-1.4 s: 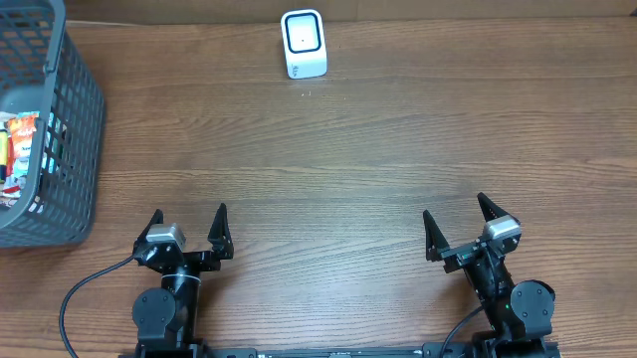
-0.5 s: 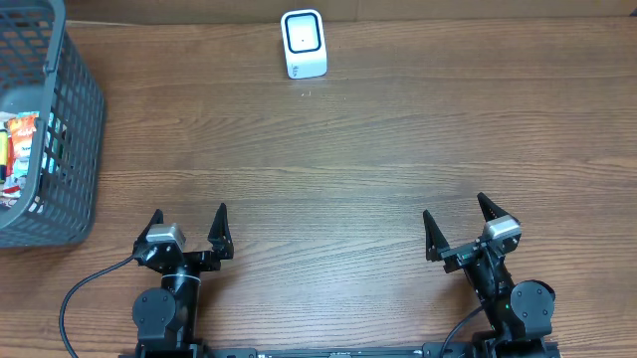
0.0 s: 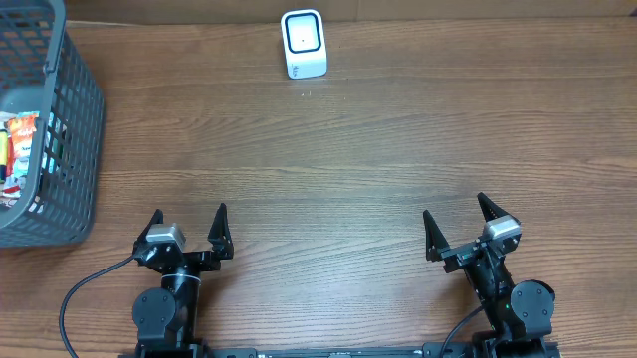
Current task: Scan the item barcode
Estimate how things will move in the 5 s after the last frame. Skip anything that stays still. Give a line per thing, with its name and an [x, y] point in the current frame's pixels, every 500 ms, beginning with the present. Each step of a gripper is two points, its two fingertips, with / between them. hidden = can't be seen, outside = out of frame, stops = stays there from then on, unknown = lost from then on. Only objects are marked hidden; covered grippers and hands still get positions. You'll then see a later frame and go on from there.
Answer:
robot's left gripper: [165, 212]/[216, 208] [165, 212]/[216, 208] [162, 212]/[213, 207] [112, 197]/[180, 195] outside/[84, 207] outside/[59, 51] [3, 64]/[92, 67] outside outside/[24, 116] [15, 149]/[60, 134] [44, 152]/[75, 143]

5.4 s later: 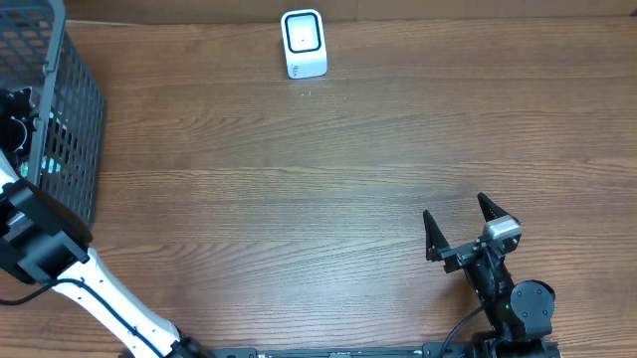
teal wipes packet: [24, 145] hidden hidden [200, 81] [306, 115] [392, 144] [396, 154] [401, 163] [403, 169] stops
small orange tissue pack: hidden hidden hidden [165, 66] hidden hidden hidden hidden hidden [402, 173] [402, 173]
jar with green lid: hidden hidden hidden [220, 99] [311, 136] [385, 167] [390, 174] [395, 181] stops
robot's left gripper: [49, 153]/[70, 146] outside/[8, 100] [3, 58]/[37, 43] [206, 84]/[238, 78] [333, 129]/[362, 129] [383, 155]/[407, 155] [392, 166]/[415, 166] [390, 172]/[416, 173] [386, 178]/[418, 180] [378, 155]/[428, 160] [377, 169]/[414, 176]

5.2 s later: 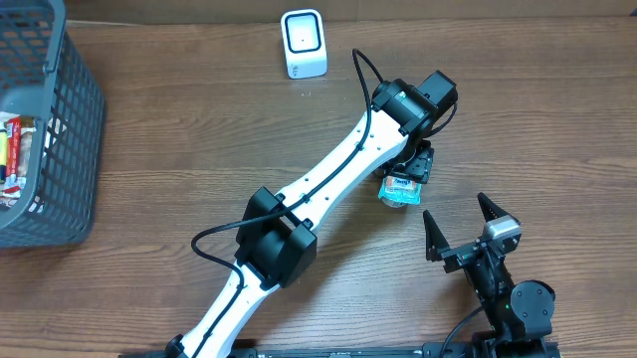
small orange tissue pack: [402, 173] [402, 173] [401, 173] [399, 174] [394, 172] [334, 150] [326, 157] [347, 187] [343, 193] stops
robot's left gripper: [380, 171]/[416, 178] [384, 175]/[419, 182] [387, 167]/[413, 172] [388, 173]/[408, 177] [393, 173]/[394, 173] [328, 147]/[331, 147] [321, 155]/[326, 156] [338, 188]/[356, 189] [336, 151]/[372, 154] [377, 156]/[418, 169] [381, 158]/[428, 174]

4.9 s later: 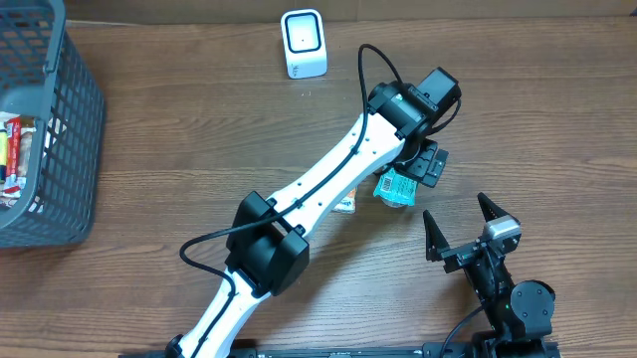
teal wipes packet: [400, 170] [400, 170] [399, 168] [361, 143] [320, 148] [306, 181] [319, 188] [324, 191] stops
robot's left gripper: [382, 159]/[428, 176] [382, 163]/[418, 174] [391, 171]/[406, 175] [358, 151]/[374, 153] [299, 151]/[316, 153] [294, 185]/[310, 187] [314, 194]/[331, 197] [314, 179]/[332, 181] [158, 67]/[224, 63] outside/[7, 55] outside/[4, 109]

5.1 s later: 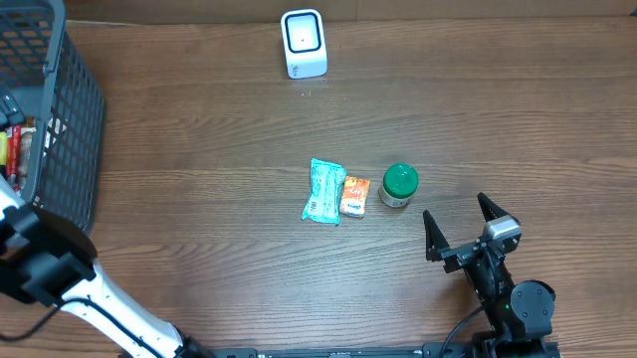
cream and brown snack bag: [18, 164] [18, 164] [18, 164] [17, 163] [5, 144] [26, 104] [97, 85] [209, 130] [246, 178] [256, 195] [262, 194]
red stick packet: [12, 155] [12, 155] [12, 157] [12, 157] [1, 143] [18, 104] [87, 75] [202, 120] [243, 174] [253, 191] [262, 190]
yellow highlighter: [3, 154] hidden hidden [5, 162] hidden hidden [73, 85] hidden hidden hidden hidden
robot's left gripper: outside/[13, 119] outside/[42, 148] outside/[45, 161] [22, 175]/[35, 170] [8, 153]/[10, 152] outside [99, 90]/[102, 89] [213, 133]/[216, 133] [240, 180]/[242, 179] [252, 197]/[254, 197] [259, 197]/[268, 195]

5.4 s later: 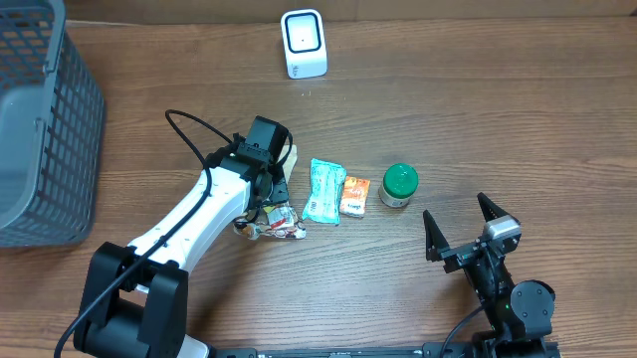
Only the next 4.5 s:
robot's left gripper: [254, 197]/[275, 192] [250, 203]/[273, 198] [253, 190]/[273, 185] [254, 195]/[265, 191] [255, 196]/[263, 192] [254, 199]/[261, 196] [254, 201]/[262, 196] [249, 205]/[262, 198] [250, 203]/[261, 197] [250, 211]/[264, 205]

